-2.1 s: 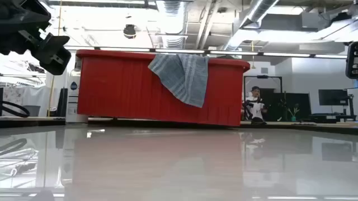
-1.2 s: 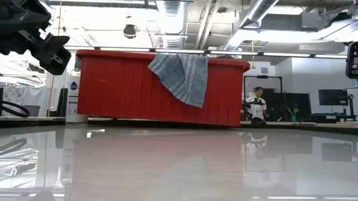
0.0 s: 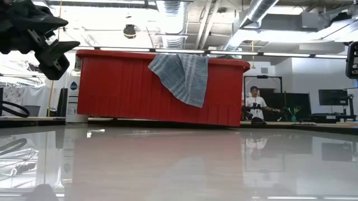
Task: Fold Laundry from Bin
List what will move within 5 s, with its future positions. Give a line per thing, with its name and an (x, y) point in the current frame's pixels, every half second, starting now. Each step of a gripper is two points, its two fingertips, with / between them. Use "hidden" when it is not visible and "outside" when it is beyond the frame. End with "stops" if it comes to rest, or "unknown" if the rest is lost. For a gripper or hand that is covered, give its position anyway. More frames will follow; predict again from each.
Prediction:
blue striped shirt: (178, 78) (178, 78) (178, 78) (178, 78) (178, 78) (178, 78) (178, 78) (178, 78) (177, 77) (176, 73) (175, 70)
robot's left gripper: (78, 45)/(68, 27) (92, 51)/(90, 36) (90, 18)/(85, 1) outside outside (145, 27)/(148, 27) (141, 57)/(146, 58) (139, 75)/(146, 76) (149, 72)/(152, 75) (149, 78)/(150, 78) (151, 34)/(151, 34)
robot's right gripper: outside outside (326, 69)/(324, 69) (357, 19)/(352, 21) outside outside outside outside outside outside outside

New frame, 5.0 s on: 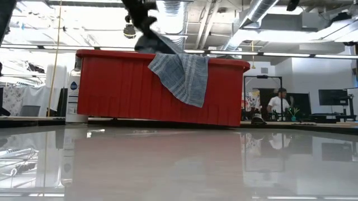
blue striped shirt: (175, 70) (176, 57) (178, 51) (178, 48) (171, 37) (149, 37) (118, 46) (86, 56) (77, 60) (87, 60) (95, 60)
robot's left gripper: (151, 34)/(151, 34) (155, 5)/(155, 5) outside outside outside outside outside outside outside outside outside
robot's right gripper: outside outside outside outside outside outside outside outside outside (146, 21)/(149, 24) (139, 42)/(144, 41)

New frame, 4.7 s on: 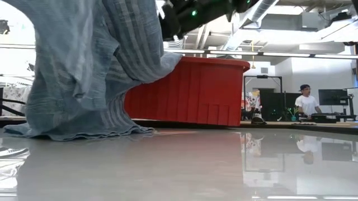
blue striped shirt: (92, 60) (97, 60) (99, 58) (102, 56) (178, 56) (178, 78) (158, 52) (182, 47) hidden hidden (195, 64)
robot's right gripper: (141, 38)/(146, 40) (137, 38)/(143, 39) (145, 75)/(150, 73) (173, 10)/(173, 10) outside outside outside outside outside outside outside

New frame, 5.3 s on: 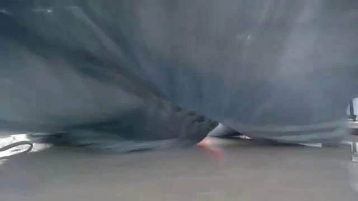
blue striped shirt: (179, 67) (171, 64) (176, 94) (176, 114) (176, 129) (176, 134) stops
robot's left gripper: outside outside outside (66, 60)/(67, 60) (71, 64)/(75, 65) (91, 20)/(91, 1) (61, 70)/(38, 63) (61, 54)/(16, 37) (40, 89)/outside (41, 115)/outside (58, 115)/outside
robot's right gripper: outside outside (297, 25)/(297, 25) (275, 56)/(277, 57) (264, 50)/(267, 51) (274, 9)/(277, 17) outside outside outside outside outside

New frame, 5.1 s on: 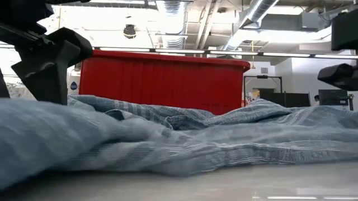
blue striped shirt: (176, 136) (176, 124) (172, 125) (171, 126) (171, 126) (171, 127) (171, 127) (179, 132) (179, 131) (179, 130) (180, 128)
robot's left gripper: (59, 115)/(3, 118) (48, 86)/outside (94, 62)/(71, 46) (94, 83)/(77, 74) (96, 82)/(80, 74) (97, 82)/(81, 74) (103, 76)/(88, 65) (78, 78)/(44, 64) (33, 76)/outside outside outside
robot's right gripper: outside (278, 26)/(277, 27) (167, 48)/(168, 55) outside/(207, 23) (235, 63)/(212, 70) (223, 166)/(213, 149) (235, 129)/(235, 128) outside outside stops

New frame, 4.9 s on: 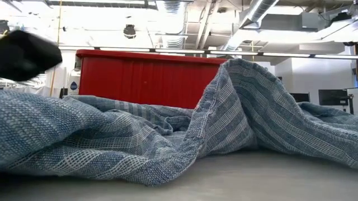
blue striped shirt: (179, 130) (182, 124) (179, 136) (179, 143) (179, 148) (179, 149) stops
robot's left gripper: outside outside outside outside (64, 30)/(60, 20) (107, 84)/(101, 84) (101, 108)/(100, 108) (67, 117)/(67, 117) (76, 94)/(76, 94) (118, 13)/(118, 12) (127, 58)/(119, 46)
robot's right gripper: outside outside outside outside outside outside outside outside (357, 54)/outside outside/(346, 87) outside

